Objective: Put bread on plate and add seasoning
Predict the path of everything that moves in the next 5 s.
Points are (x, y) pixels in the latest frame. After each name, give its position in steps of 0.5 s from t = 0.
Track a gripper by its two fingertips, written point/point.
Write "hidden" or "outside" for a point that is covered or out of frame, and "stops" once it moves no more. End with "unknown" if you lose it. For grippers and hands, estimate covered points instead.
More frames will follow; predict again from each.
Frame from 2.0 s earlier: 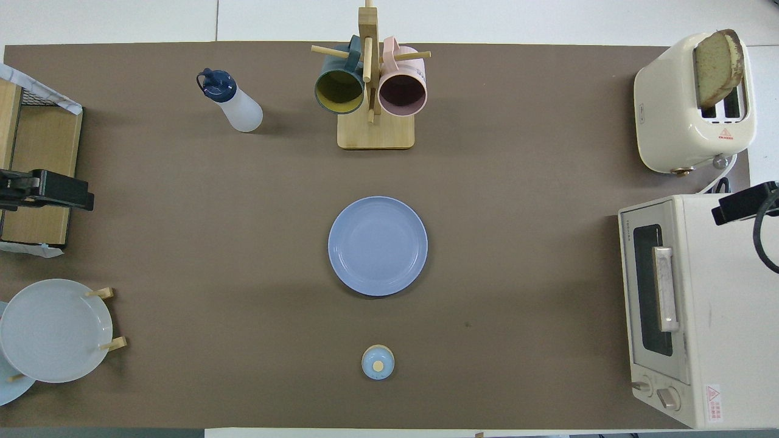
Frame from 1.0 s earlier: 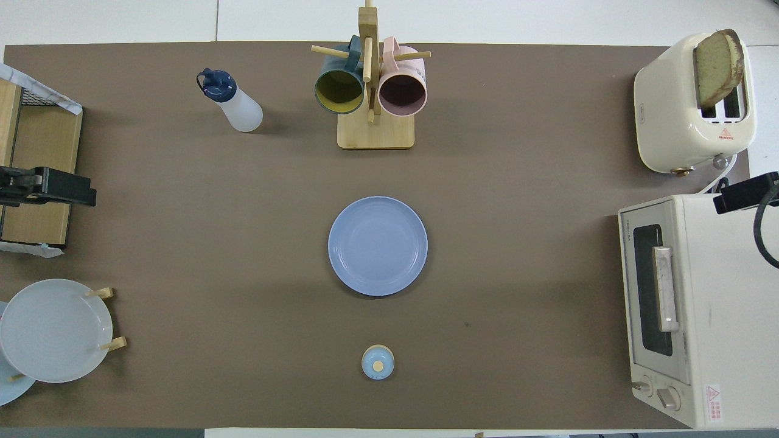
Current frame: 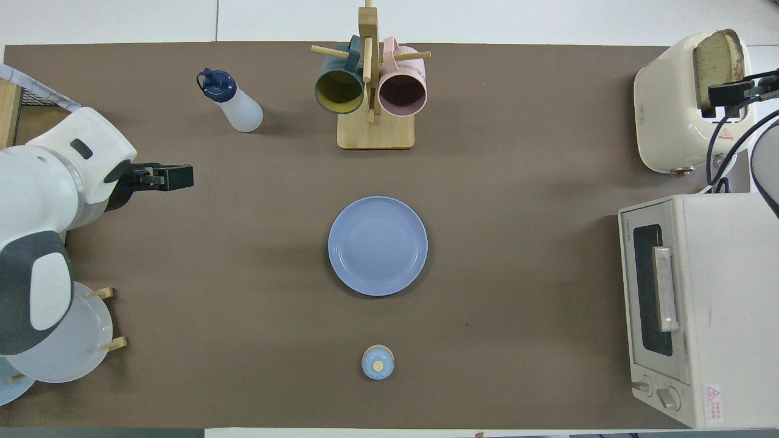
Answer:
slice of bread: (716, 71) (716, 71) (716, 71) (716, 71) (717, 71) (734, 71) (684, 95) (606, 130) (522, 176) (442, 204) (370, 234)
robot's left gripper: (184, 169)/(126, 167) (226, 177)/(177, 176) (247, 169)/(204, 169) (256, 140)/(214, 140) (249, 123)/(206, 123) (250, 110)/(206, 110) (255, 108)/(213, 109) (255, 101)/(212, 102) (251, 92)/(208, 93) (253, 96)/(211, 98) (248, 91)/(215, 93)
robot's right gripper: outside/(715, 89) outside/(720, 81) (769, 63)/(720, 77) (758, 59)/(720, 70) (741, 61)/(735, 64) (768, 56)/(763, 58) (757, 56)/(752, 60) (629, 112)/(624, 114) (546, 156)/(542, 157) (462, 200)/(458, 200) (382, 234)/(379, 234)

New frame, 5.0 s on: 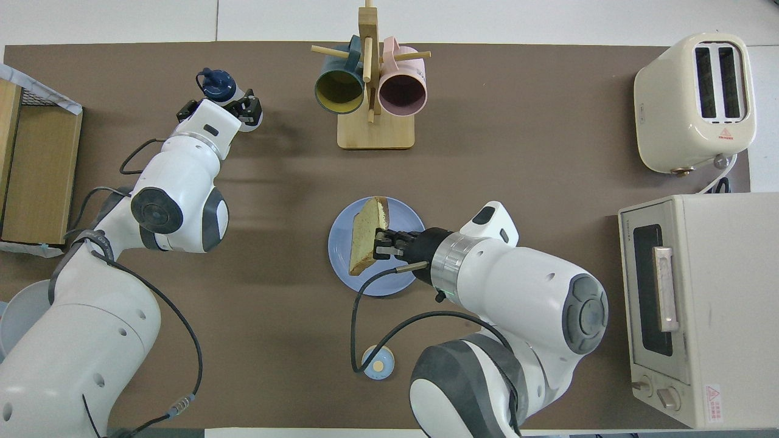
slice of bread: (368, 235) (368, 224) (374, 229) (380, 235) (382, 235) (387, 236) (387, 236) (387, 236) (387, 236) (387, 236) hidden
seasoning squeeze bottle with blue cap: (232, 102) (226, 97) (213, 82) (200, 74) (197, 87) (196, 113) (202, 157) (202, 223) (219, 270) (240, 296) (249, 303)
robot's left gripper: (248, 91)/(215, 93) (237, 87)/(218, 88) (224, 71)/(204, 73) (212, 67)/(191, 69) (212, 78)/(190, 80) (211, 109)/(187, 108) (220, 159)/(195, 152) (220, 229)/(198, 213) (232, 284)/(218, 259) (247, 313)/(240, 284) (259, 322)/(253, 292)
robot's right gripper: (382, 234)/(378, 234) (384, 225)/(381, 225) (391, 232)/(387, 232) (404, 238)/(401, 238) (416, 236)/(398, 238) (436, 232)/(397, 234) (463, 198)/(425, 204) (479, 170)/(439, 159) (431, 183)/(379, 161) (400, 197)/(347, 178) (328, 245)/(284, 237)

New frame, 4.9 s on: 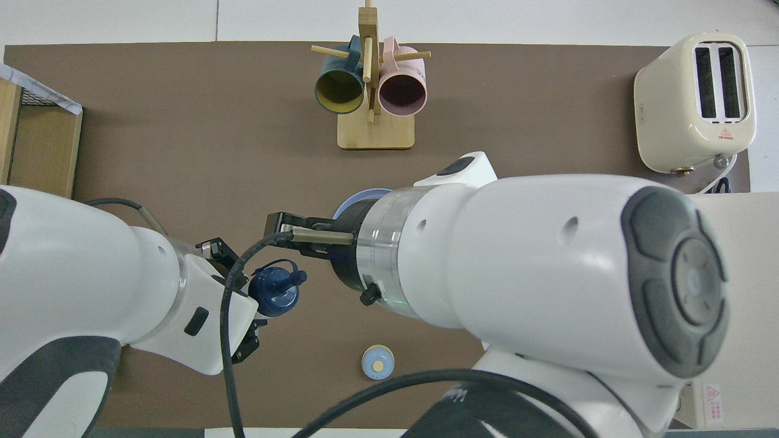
robot's right gripper: (333, 243)/(283, 234) (323, 248)/(286, 241) (319, 261)/(282, 254) (316, 263)/(286, 257) (313, 263)/(287, 259) (305, 262)/(295, 260) (302, 260)/(301, 260) (318, 264)/(283, 258) (312, 266)/(285, 262) (303, 263)/(297, 261) (312, 249)/(309, 248)

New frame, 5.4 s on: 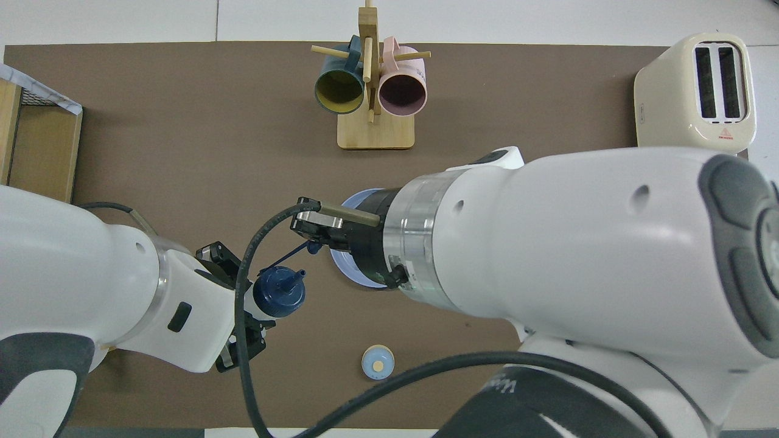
seasoning squeeze bottle with blue cap: (253, 304) (253, 304) (256, 305) (266, 309) (275, 306) (289, 303) (309, 304) (326, 302) (326, 291) (320, 264) (306, 233)
robot's left gripper: (267, 323)/(261, 298) (267, 324)/(261, 299) (269, 325)/(262, 300) (275, 328)/(267, 305) (277, 321)/(268, 299) (283, 304)/(274, 283) (310, 297)/(304, 277) (313, 304)/(311, 285) (308, 293)/(308, 274) (300, 268)/(301, 251) (287, 234)/(289, 217)
robot's right gripper: (322, 233)/(318, 232) (349, 231)/(311, 220) (472, 190)/(407, 181) (639, 172)/(572, 167) (736, 190)/(661, 188) (762, 201)/(684, 199) (775, 207)/(698, 203) outside/(706, 197) outside/(711, 197) stops

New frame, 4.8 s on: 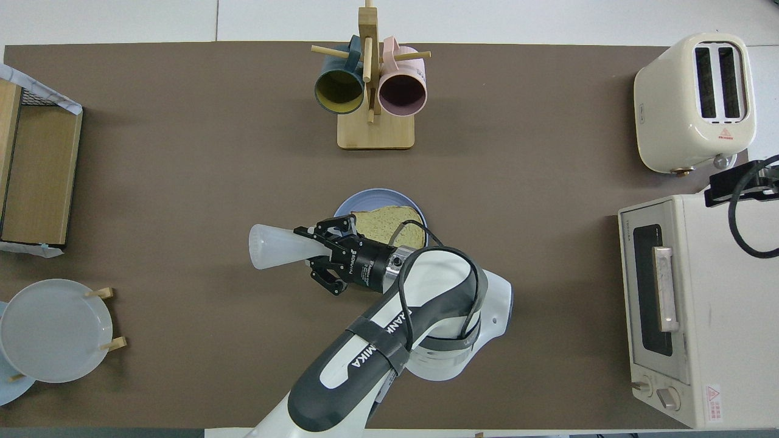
seasoning squeeze bottle with blue cap: (316, 247) (289, 211) (315, 228) (327, 236) (294, 207) (310, 218) (332, 240) (299, 218) (250, 181) hidden hidden
robot's left gripper: (294, 248)/(296, 231) (268, 212)/(268, 195) (295, 223)/(296, 206) (313, 244)/(314, 227) (263, 203)/(262, 186) (291, 220)/(291, 203) (318, 250)/(319, 234) (276, 220)/(275, 204) (243, 183)/(235, 166) (195, 167)/(179, 150) (160, 145)/(137, 132)

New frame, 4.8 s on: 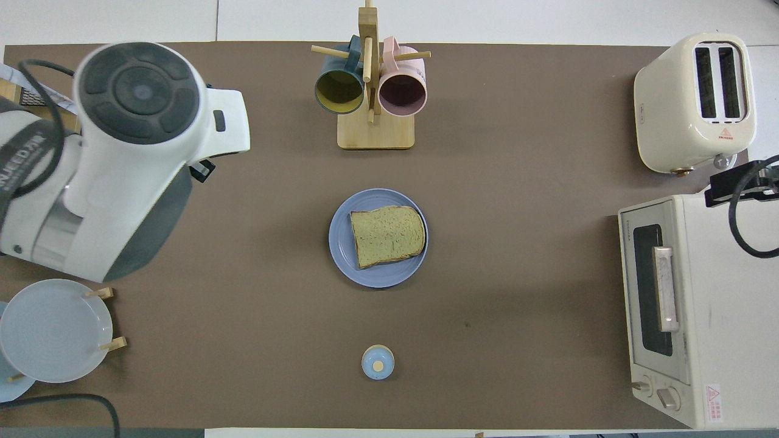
seasoning squeeze bottle with blue cap: hidden (179, 102) (184, 100) (208, 111) (223, 117) (233, 125) (238, 131) (240, 134) stops
robot's left gripper: (171, 154)/(150, 140) (184, 119)/(161, 111) (197, 98)/(176, 96) (221, 104)/(203, 103) (235, 109)/(218, 108) (241, 117)/(225, 115) (247, 125)/(231, 123) (250, 128)/(231, 125) (254, 135)/(221, 130) (255, 142)/(216, 137) (254, 153)/(213, 147)

